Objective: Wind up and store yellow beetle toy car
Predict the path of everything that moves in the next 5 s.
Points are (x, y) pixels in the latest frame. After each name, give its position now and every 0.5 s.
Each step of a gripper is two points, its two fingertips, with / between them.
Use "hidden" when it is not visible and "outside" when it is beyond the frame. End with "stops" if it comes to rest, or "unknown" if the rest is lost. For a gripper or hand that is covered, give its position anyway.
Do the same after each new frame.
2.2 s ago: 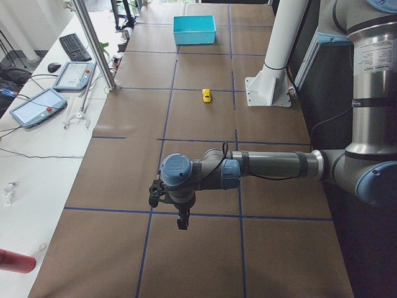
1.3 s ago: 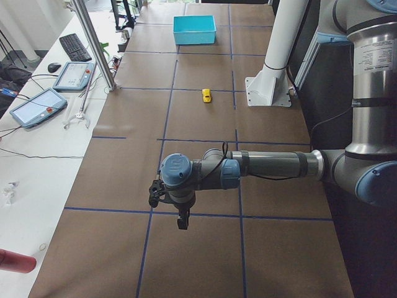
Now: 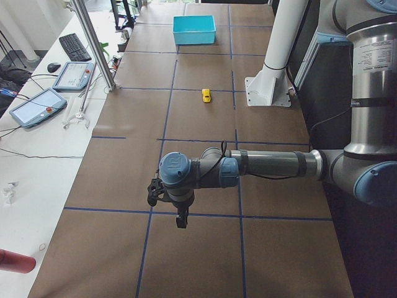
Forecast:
robot's left gripper: (185, 223)/(188, 200) (177, 212)/(181, 190) (166, 171)/(175, 153) (167, 135)/(183, 126) (180, 105)/(198, 104) (190, 88)/(206, 89) (199, 85)/(214, 85) (199, 87)/(213, 86) (196, 90)/(210, 89) (198, 91)/(211, 90) (200, 91)/(214, 90)

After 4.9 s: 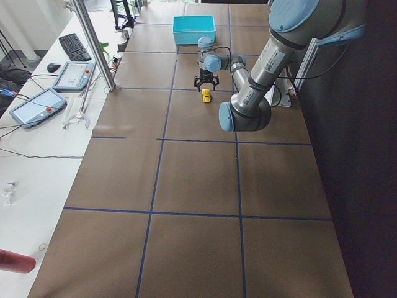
yellow beetle toy car: (207, 95) (207, 95) (207, 95) (206, 94) (205, 94) (203, 92) (200, 90) (197, 90) (196, 93) (194, 96) (192, 104)
robot's left gripper: (200, 91)/(214, 90) (200, 92)/(213, 91) (200, 92)/(213, 91) (202, 93)/(212, 92) (202, 92)/(209, 91) (197, 88)/(205, 88) (195, 85)/(202, 86) (195, 86)/(202, 86) (195, 88)/(202, 88) (192, 91)/(200, 92) (191, 101)/(199, 101)

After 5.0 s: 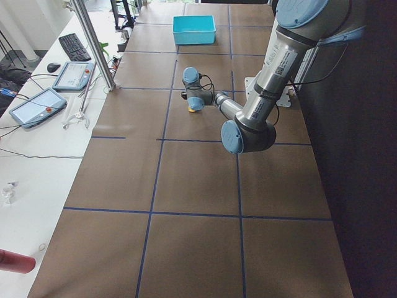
yellow beetle toy car: (192, 105) (191, 109) (191, 114) (195, 90) (198, 66) (201, 49) stops
robot's left gripper: (191, 101)/(199, 102) (189, 115)/(197, 116) (178, 121)/(193, 121) (175, 123)/(190, 123) (171, 123)/(187, 121) (163, 125)/(178, 118) (162, 135)/(176, 124) (161, 161)/(173, 145) (169, 190)/(177, 171) (181, 220)/(184, 197) (186, 226)/(189, 202)

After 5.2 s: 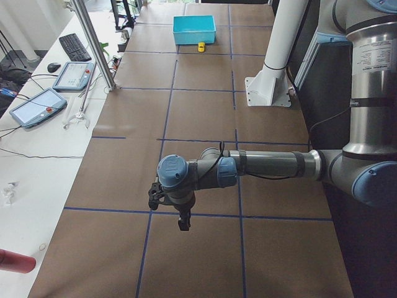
robot's right gripper: outside outside outside outside outside outside (195, 1)/outside (197, 14)/(190, 10) (204, 27)/(194, 24) (204, 37)/(193, 36) (203, 44)/(192, 43)

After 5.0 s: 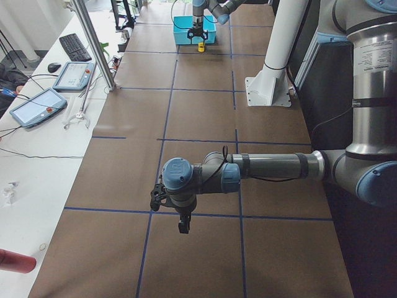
yellow beetle toy car: (201, 47) (201, 47) (201, 47) (201, 45) (202, 39) (203, 33) (199, 22) (197, 24) (194, 26) hidden hidden
robot's right gripper: (203, 44)/(192, 43) (205, 44)/(193, 44) (207, 45)/(196, 44) (207, 47)/(197, 47) (203, 46)/(198, 46) (206, 35)/(200, 35) (202, 24)/(196, 23) (197, 26)/(191, 26) (196, 29)/(191, 29) stops

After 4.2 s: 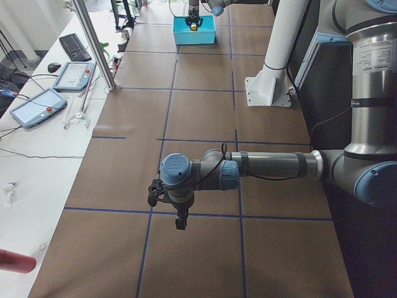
robot's left gripper: (184, 225)/(188, 202) (184, 225)/(188, 201) (184, 224)/(188, 201) (184, 224)/(188, 201) (184, 224)/(188, 201) (181, 222)/(185, 199) (177, 220)/(182, 197) (178, 222)/(183, 199) (180, 224)/(184, 201) stops
robot's right gripper: (196, 30)/(191, 30) (197, 31)/(191, 31) (199, 31)/(190, 31) (201, 23)/(189, 22) (202, 4)/(193, 1) outside outside outside outside stops

